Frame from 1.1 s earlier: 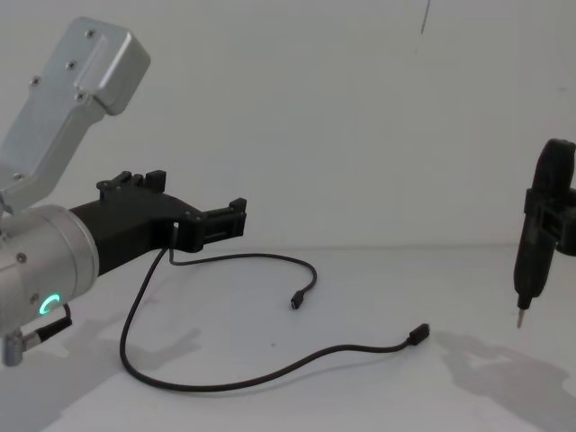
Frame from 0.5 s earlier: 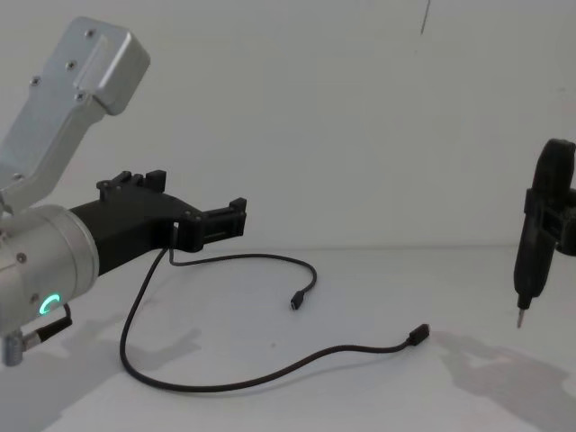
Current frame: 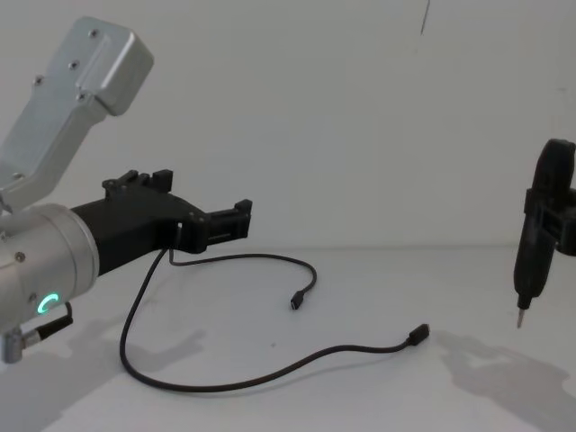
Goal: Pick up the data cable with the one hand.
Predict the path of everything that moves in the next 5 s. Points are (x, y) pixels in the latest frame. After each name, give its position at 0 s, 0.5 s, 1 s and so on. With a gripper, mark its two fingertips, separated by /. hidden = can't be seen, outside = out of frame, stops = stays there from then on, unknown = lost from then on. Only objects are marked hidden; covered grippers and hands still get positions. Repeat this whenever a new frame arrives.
black data cable: (232, 327) (232, 327) (232, 327) (232, 327) (232, 327) (232, 327) (233, 328) (231, 326) (230, 318) (227, 306) (215, 296)
left gripper: (167, 178)/(247, 209) (205, 199)/(276, 241) (241, 228)/(302, 280) (263, 274)/(320, 328) (283, 298)/(337, 349) (305, 320)/(357, 374) (326, 331)/(359, 364) (336, 340)/(350, 355) (339, 332)/(343, 339) (327, 307)/(331, 313) (300, 287)/(305, 295)

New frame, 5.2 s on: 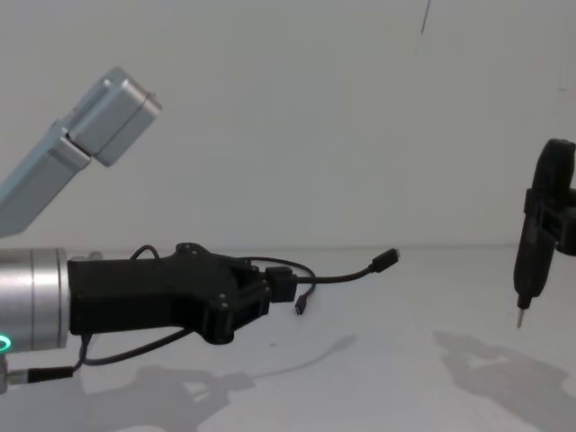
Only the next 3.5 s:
black voltage tester pen: (543, 225) (527, 177) (494, 138) (466, 131) (451, 141) (445, 147) (445, 151) (444, 152)
right gripper: (528, 203)/(539, 197) (514, 154)/(526, 151) (483, 113)/(495, 112) (456, 103)/(468, 104) (440, 112)/(453, 113) (435, 119)/(448, 120) (435, 123)/(448, 124) (434, 124)/(447, 125)

